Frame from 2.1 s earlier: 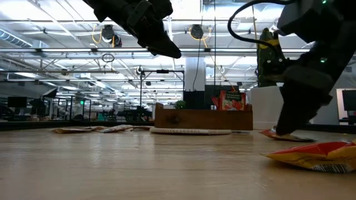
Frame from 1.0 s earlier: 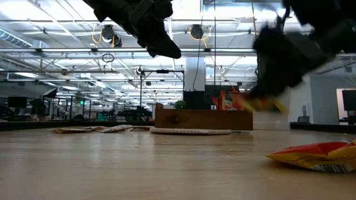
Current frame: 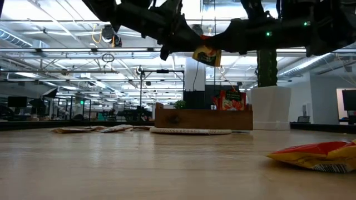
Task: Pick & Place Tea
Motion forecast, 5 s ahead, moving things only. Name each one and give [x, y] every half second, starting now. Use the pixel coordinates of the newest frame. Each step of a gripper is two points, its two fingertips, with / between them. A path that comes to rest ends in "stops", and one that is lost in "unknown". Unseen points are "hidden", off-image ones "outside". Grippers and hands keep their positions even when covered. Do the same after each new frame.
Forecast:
yellow-orange tea packet: [207, 52] [207, 51] [207, 51] [206, 51] [206, 46] [206, 47] [203, 50] [191, 64] [189, 77] [206, 94] [204, 100]
robot's left gripper: [203, 48]/[205, 43] [205, 45]/[207, 40] [204, 46]/[207, 39] [208, 34]/[211, 19] [206, 42]/[209, 28] [206, 40]/[209, 29] [205, 38]/[206, 38] [196, 47]/[196, 47] [190, 65]/[190, 65] [206, 81]/[206, 81] [204, 90]/[204, 90]
robot's right gripper: [205, 43]/[205, 43] [204, 44]/[204, 44] [204, 45]/[204, 45] [202, 45]/[203, 45] [204, 38]/[204, 38] [203, 39]/[204, 39] [203, 40]/[204, 41] [211, 36]/[215, 36] [231, 34]/[234, 35] stops

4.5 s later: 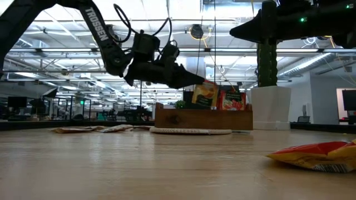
yellow-orange tea packet: [206, 94] [204, 100] [202, 106] [200, 112] [200, 118] [200, 119] stops
robot's left gripper: [206, 81]/[206, 81] [204, 90]/[204, 90] [203, 92]/[204, 91] [200, 97]/[201, 96] [205, 91]/[207, 89] [198, 103]/[200, 102] [196, 111]/[198, 111] [199, 112]/[200, 110] [200, 111]/[201, 110] [195, 95]/[195, 95] [208, 90]/[208, 90]

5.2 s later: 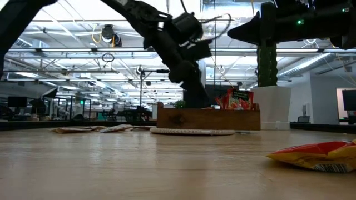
yellow-orange tea packet: [203, 119] [203, 118] [200, 116] [196, 114] stops
wooden tea box: [208, 118] [208, 118] [204, 119] [199, 119] stops
white woven coaster: [192, 132] [192, 132] [188, 132] [184, 132] stops
robot's left gripper: [209, 101]/[209, 101] [206, 119]/[205, 119] [202, 127]/[202, 127] [202, 121]/[202, 121] [201, 120]/[201, 120] [201, 116]/[201, 116] [203, 58]/[203, 58] [176, 3]/[175, 2] [164, 22]/[163, 20] [159, 20]/[157, 18] [158, 18]/[156, 17]
robot's right gripper: [228, 36]/[230, 38] [228, 38]/[230, 39] [228, 38]/[230, 39] [228, 39]/[230, 40] [228, 39]/[230, 40] [228, 38]/[230, 39] [229, 34]/[231, 36] outside outside/[288, 12] outside outside

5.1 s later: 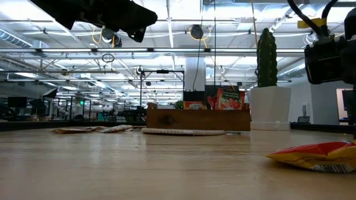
yellow-orange tea packet: hidden hidden hidden [345, 119] [295, 96] [245, 74] [195, 51] [194, 51] [193, 51] [194, 50] [193, 47]
yellow and red packet with barcode: [322, 157] [314, 151] [306, 146] [298, 140] [294, 145] [289, 150] [285, 156] stops
robot's left gripper: [158, 18]/[156, 17] [158, 18]/[156, 17] [158, 19]/[157, 17] [159, 20]/[157, 18] [171, 13]/[171, 11] [179, 32]/[180, 31] [187, 38]/[188, 37] [188, 40]/[189, 38] [185, 47]/[190, 39] [181, 50]/[186, 45] [181, 50]/[186, 42]
robot's right gripper: outside outside outside [331, 116]/[331, 116] [236, 57]/[236, 57] [206, 53]/[206, 53] [203, 53]/[203, 53] [203, 53]/[203, 53] [204, 50]/[204, 50] [204, 51]/[204, 51] [204, 47]/[204, 47]

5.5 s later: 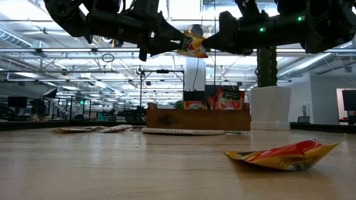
yellow-orange tea packet: [192, 44] [192, 44] [192, 44] [190, 43] [187, 40] [184, 39] [183, 39] [183, 39] [179, 59] [191, 97] [196, 105]
robot's left gripper: [182, 46]/[186, 37] [183, 45]/[187, 35] [185, 51]/[189, 42] [188, 44]/[189, 40] [188, 45]/[188, 45] [178, 39]/[178, 39] [177, 42]/[177, 42] [178, 37]/[178, 37] [176, 54]/[176, 54] [188, 90]/[188, 90] [196, 98]/[196, 98]
robot's right gripper: [204, 46]/[204, 46] [204, 46]/[204, 46] [204, 46]/[204, 46] [204, 46]/[204, 46] [203, 46]/[204, 46] [207, 49]/[208, 49] [193, 19]/[193, 19] [203, 44]/[203, 44] [214, 42]/[214, 42] [238, 35]/[238, 35] [247, 42]/[247, 42]

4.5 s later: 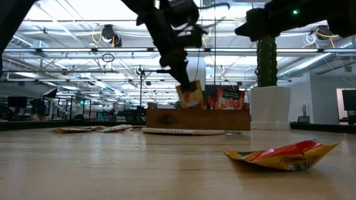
yellow-orange tea packet: [191, 97] [196, 105] [194, 109] [194, 112] [194, 114] stops
robot's left gripper: [188, 90]/[188, 90] [196, 98]/[196, 98] [194, 105]/[194, 106] [194, 103]/[194, 103] [190, 96]/[191, 102] [187, 49]/[188, 50] [174, 17]/[172, 9] [168, 34]/[167, 28] [166, 36]/[164, 32] [164, 41]/[161, 38] [166, 40]/[165, 36]
robot's right gripper: [238, 35]/[238, 35] [247, 42]/[247, 42] [247, 42]/[247, 42] [247, 42]/[247, 42] [247, 42]/[247, 42] [246, 36]/[246, 36] outside outside outside/[309, 26] outside outside

